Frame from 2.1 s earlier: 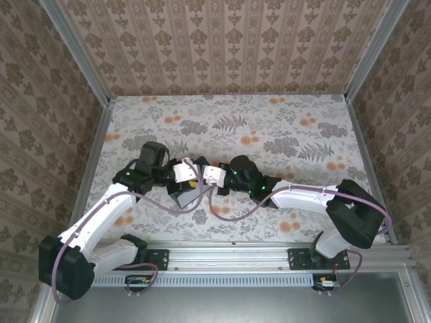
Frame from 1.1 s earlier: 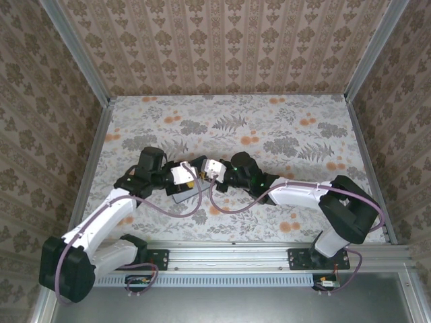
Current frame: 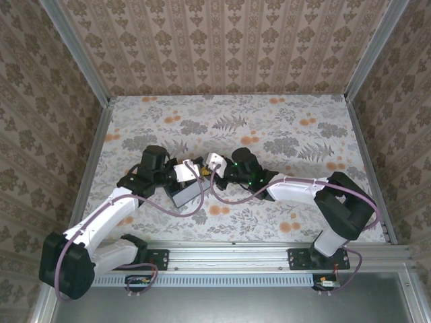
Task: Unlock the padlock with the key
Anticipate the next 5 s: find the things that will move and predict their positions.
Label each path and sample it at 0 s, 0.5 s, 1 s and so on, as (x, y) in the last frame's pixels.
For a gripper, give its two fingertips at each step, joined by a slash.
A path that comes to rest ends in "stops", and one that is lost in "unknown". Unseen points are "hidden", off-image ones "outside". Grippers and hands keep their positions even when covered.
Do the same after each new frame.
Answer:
blue tin box with painted lid: (189, 182) (190, 184) (192, 186) (193, 188) (192, 187) (193, 188) (194, 188) (194, 188) (195, 187) (197, 186) (200, 183)
robot's left gripper: (194, 171)/(195, 173) (194, 171)/(195, 174) (197, 174)/(198, 176) (199, 175)/(200, 177) (198, 174)/(199, 176) (199, 174)/(200, 177) (200, 174)/(200, 177) (200, 175)/(200, 177) (200, 173)/(201, 175) (204, 171)/(205, 174) (206, 172)/(207, 174)
robot's right gripper: (201, 172)/(202, 171) (201, 171)/(201, 171) (203, 173)/(203, 172) (202, 177)/(202, 175) (212, 178)/(212, 176) (212, 175)/(212, 171) (209, 177)/(209, 172) (206, 177)/(206, 175) (205, 174)/(205, 173) (208, 170)/(208, 170) (210, 171)/(211, 172)

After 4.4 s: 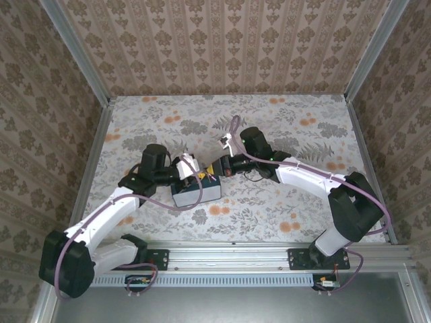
blue tin box with painted lid: (196, 186) (199, 184) (203, 181) (204, 181) (205, 181) (207, 182) (207, 182) (207, 182) (207, 181) (207, 180) (211, 179)
small metal padlock: (205, 173) hidden hidden hidden hidden (216, 167) stops
robot's left gripper: (203, 172)/(204, 174) (205, 171)/(206, 174) (212, 168)/(213, 170) (216, 166)/(218, 171) (209, 156)/(212, 164) (198, 150)/(203, 155) (183, 153)/(190, 155) (182, 153)/(188, 156) (182, 154)/(188, 156) (186, 164)/(191, 166) (192, 164)/(196, 166)
robot's right gripper: (207, 171)/(208, 171) (209, 170)/(210, 171) (216, 167)/(217, 168) (221, 167)/(221, 167) (223, 163)/(223, 164) (226, 159)/(230, 163) (219, 156)/(225, 150) (215, 171)/(217, 159) (214, 173)/(214, 168) (212, 171)/(213, 169) (218, 169)/(219, 167)

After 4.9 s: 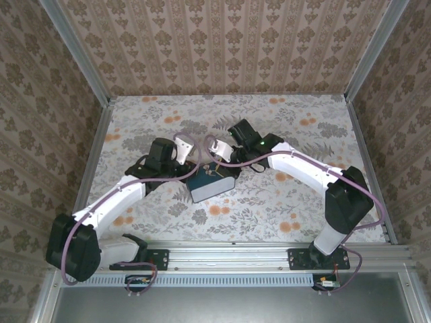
blue tin box with painted lid: (209, 181) (215, 173) (220, 166) (226, 158) (224, 157) (223, 155) (222, 154) (220, 155) (216, 157) stops
small metal padlock: (218, 168) hidden hidden hidden hidden hidden hidden (270, 166) stops
small keys on a ring: (211, 173) hidden hidden hidden hidden hidden (274, 178) (273, 177) (273, 177) hidden hidden
robot's left gripper: (191, 164)/(196, 167) (199, 164)/(203, 165) (216, 167)/(219, 167) (209, 166)/(212, 166) (200, 132)/(204, 132) (195, 139)/(199, 139) (196, 145)/(201, 145) (206, 152)/(211, 152) (187, 150)/(193, 149) (183, 153)/(188, 152) (180, 155)/(184, 154)
robot's right gripper: (218, 170)/(219, 168) (224, 165)/(226, 163) (232, 157)/(235, 157) (230, 148)/(232, 148) (227, 143)/(229, 143) (248, 128)/(251, 129) (273, 163)/(276, 164) (251, 146)/(260, 148) (222, 150)/(241, 147) (207, 156)/(231, 156) (202, 162)/(226, 161)

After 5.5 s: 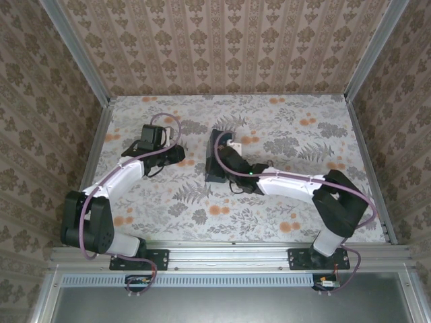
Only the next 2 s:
blue tin box with painted lid: (219, 156) (228, 153) (235, 154) stops
robot's left gripper: (179, 155)/(183, 154) (179, 149)/(183, 149) (173, 146)/(177, 145) (139, 153)/(152, 154) (133, 156)/(156, 157)
robot's right gripper: (211, 162)/(228, 164) (227, 160)/(240, 169) (239, 160)/(257, 166) (289, 146)/(312, 148) (286, 152)/(308, 152)

